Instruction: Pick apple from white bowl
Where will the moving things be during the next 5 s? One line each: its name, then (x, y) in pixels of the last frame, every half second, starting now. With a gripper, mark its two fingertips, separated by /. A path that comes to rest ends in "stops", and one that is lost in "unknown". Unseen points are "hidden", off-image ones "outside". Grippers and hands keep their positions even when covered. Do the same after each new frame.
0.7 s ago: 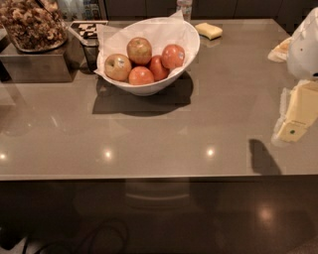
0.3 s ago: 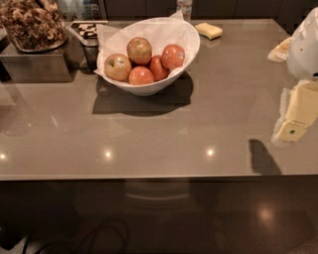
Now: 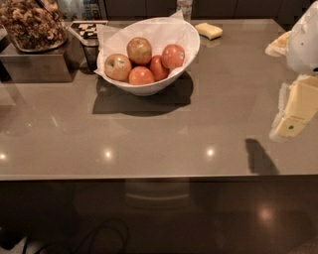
robot gripper: (276, 137)/(268, 51) (251, 109)/(232, 28) (223, 81)/(198, 6) (222, 74)/(209, 2) (212, 62)/(203, 0) (200, 48)/(188, 0) (193, 45)/(182, 0) (185, 37)/(177, 0) (169, 42)/(160, 5) (150, 53)/(141, 14) (142, 60)/(132, 23)

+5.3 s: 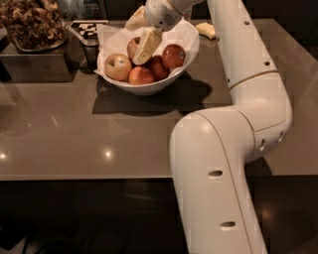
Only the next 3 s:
red-green apple: (140, 51) (140, 51) (140, 51) (140, 51) (139, 50) (144, 47) (148, 46)
robot gripper: (137, 63)/(128, 26) (139, 66)/(129, 29) (143, 71)/(133, 35) (146, 73)/(138, 38) (147, 65)/(141, 40) (151, 60)/(146, 36) (156, 59)/(151, 34)

